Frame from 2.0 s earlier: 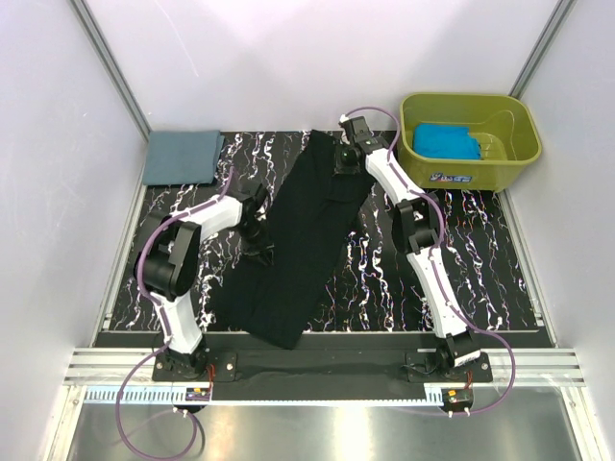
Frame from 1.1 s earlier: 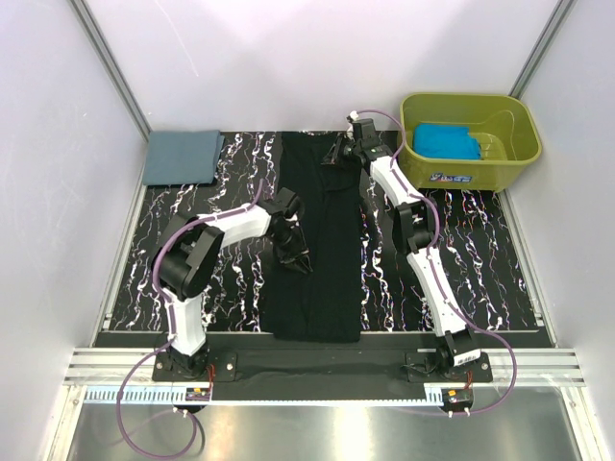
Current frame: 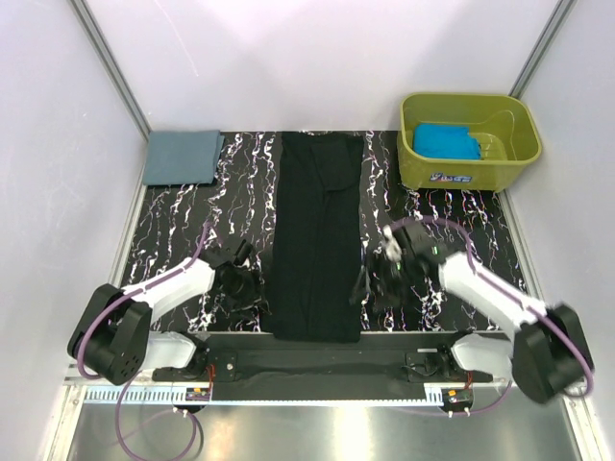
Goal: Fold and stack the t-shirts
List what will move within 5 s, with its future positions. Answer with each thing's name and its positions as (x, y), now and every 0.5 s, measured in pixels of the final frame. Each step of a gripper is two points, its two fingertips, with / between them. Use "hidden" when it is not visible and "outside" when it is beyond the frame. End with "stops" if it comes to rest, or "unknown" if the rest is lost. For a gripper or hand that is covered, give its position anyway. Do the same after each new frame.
black t-shirt: (315, 239) (315, 239) (316, 239) (317, 236) (318, 216) (319, 201) stops
left gripper: (258, 318)/(271, 313) (264, 321)/(276, 316) (270, 326)/(278, 322) (275, 324)/(278, 323) (279, 277)/(282, 275) (285, 220)/(288, 218) (279, 210)/(283, 208) (274, 200)/(278, 197) (285, 225)/(289, 223) (286, 188)/(298, 184) (271, 199)/(288, 194)
right gripper: (351, 302)/(374, 311) (347, 318)/(367, 326) (349, 327)/(362, 333) (358, 317)/(361, 320) (361, 266)/(364, 269) (353, 211)/(357, 213) (351, 208)/(358, 210) (349, 205)/(359, 208) (331, 220)/(340, 222) (327, 185)/(342, 187) (338, 177)/(357, 183)

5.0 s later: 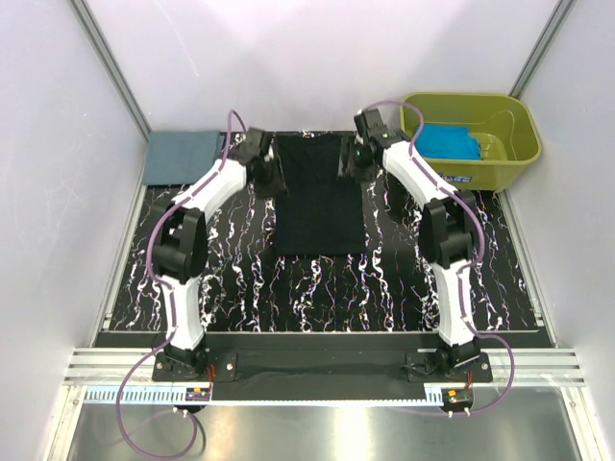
black t-shirt: (319, 197) (319, 197) (319, 197) (319, 197) (321, 205) (324, 236) (327, 246) (323, 229) (322, 210) (322, 204) (321, 213)
left gripper: (270, 200)/(287, 195) (272, 243)/(286, 228) (274, 265)/(285, 244) (278, 257)/(285, 246) (282, 264)/(285, 259) (283, 297)/(286, 295) (283, 294)/(286, 291) (277, 229)/(279, 226) (278, 188)/(280, 185) (278, 182)/(280, 179) (271, 225)/(273, 221)
right gripper: (338, 177)/(358, 183) (353, 223)/(369, 239) (358, 247)/(370, 268) (356, 241)/(365, 259) (360, 256)/(364, 263) (369, 290)/(372, 294) (374, 300)/(377, 303) (368, 232)/(371, 234) (366, 188)/(368, 191) (365, 183)/(367, 186) (366, 228)/(369, 231)

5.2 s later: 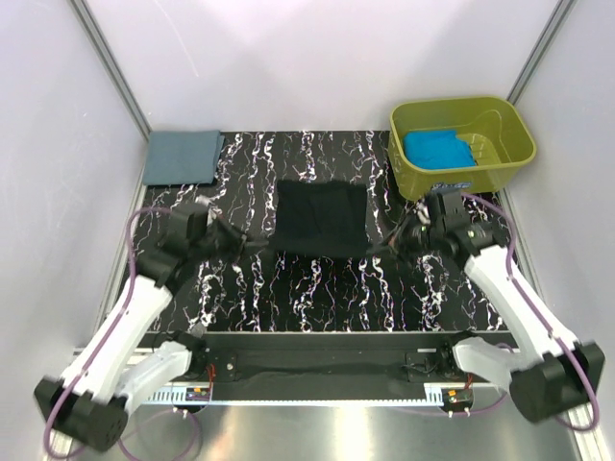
black t-shirt: (321, 218) (318, 232) (315, 246) (314, 252) (321, 248) (330, 244) stops
left gripper: (268, 245)/(270, 241) (266, 236)/(268, 233) (263, 228)/(266, 225) (264, 219)/(267, 216) (271, 214)/(277, 210) (272, 214)/(285, 206) (271, 225)/(291, 218) (273, 242)/(291, 237) (278, 238)/(292, 233) (308, 224)/(317, 221) (361, 228)/(367, 225)
right gripper: (367, 250)/(370, 253) (365, 237)/(368, 239) (363, 223)/(366, 225) (359, 212)/(362, 215) (365, 213)/(368, 216) (377, 217)/(388, 223) (377, 233)/(398, 244) (358, 257)/(379, 269) (350, 262)/(372, 273) (352, 275)/(369, 287) (353, 277)/(368, 287)

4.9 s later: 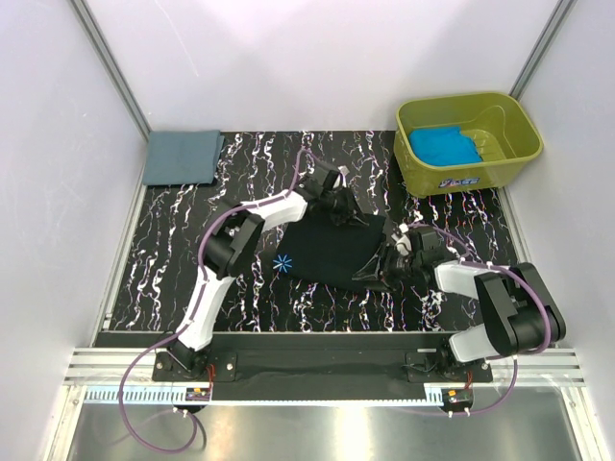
left gripper: (363, 228)/(369, 225) (348, 230)/(354, 227) (333, 233)/(339, 230) (317, 241)/(323, 238) (298, 272)/(306, 270) (275, 258)/(287, 253) (261, 245)/(274, 236) (264, 239)/(276, 231) (268, 231)/(276, 226) (272, 223)/(276, 221) (273, 221)/(281, 217)
right gripper: (353, 278)/(368, 288) (354, 274)/(366, 283) (356, 271)/(363, 277) (359, 270)/(363, 274) (365, 277)/(373, 280) (366, 243)/(381, 250) (354, 200)/(373, 209) (342, 201)/(357, 209) (338, 203)/(348, 206) (348, 202)/(352, 204) (354, 200)/(364, 203)

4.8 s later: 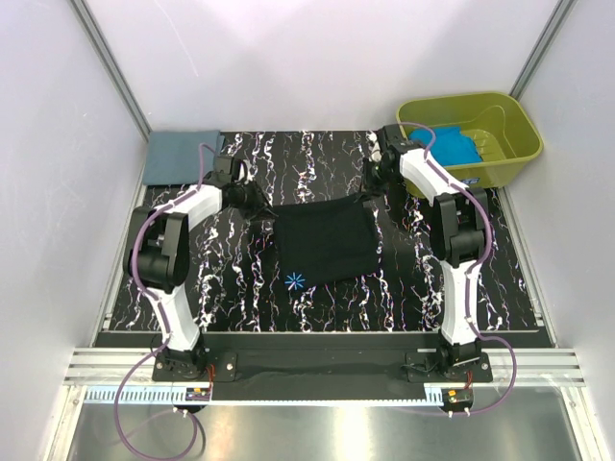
black t-shirt: (327, 242) (329, 243) (330, 243) (330, 243) (327, 243) (317, 243) (279, 225) (240, 200) (209, 169) (199, 159) (195, 157)
left gripper: (275, 218)/(279, 216) (269, 228)/(286, 218) (288, 229)/(302, 223) (291, 229)/(299, 226) (289, 230)/(293, 228) (277, 231)/(281, 229) (257, 201)/(262, 199) (235, 170)/(240, 168) (204, 131)/(209, 129) (192, 121)/(197, 119) (186, 117)/(191, 115)
right gripper: (355, 200)/(358, 202) (353, 201)/(376, 205) (359, 206)/(389, 214) (348, 232)/(376, 237) (345, 250)/(373, 253) (354, 254)/(382, 256) (348, 248)/(376, 252) (346, 249)/(375, 254) (348, 256)/(377, 260) stops

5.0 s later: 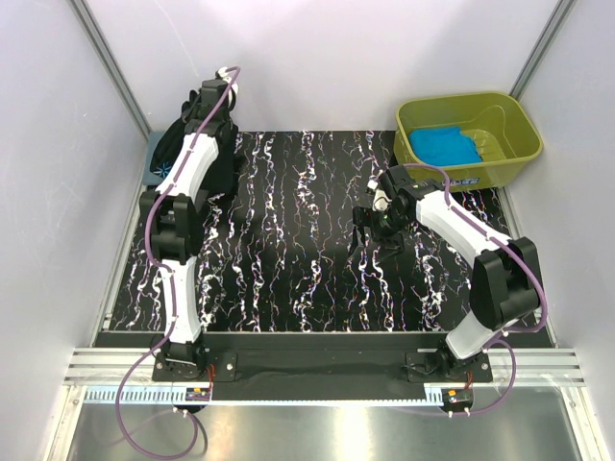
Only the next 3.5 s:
black t-shirt: (195, 157) (191, 153) (187, 151) (185, 156) (184, 160) stops
left gripper: (185, 117)/(190, 115) (178, 113)/(183, 111) (170, 111)/(175, 109) (169, 121)/(174, 119) (162, 130)/(171, 129) (169, 125)/(186, 132) (267, 194)/(290, 194) (286, 296)/(303, 281)
right gripper: (349, 255)/(378, 260) (349, 256)/(378, 261) (350, 257)/(378, 263) (351, 258)/(379, 264) (351, 258)/(380, 264) (351, 254)/(380, 260) (354, 260)/(382, 268) (357, 284)/(382, 302)

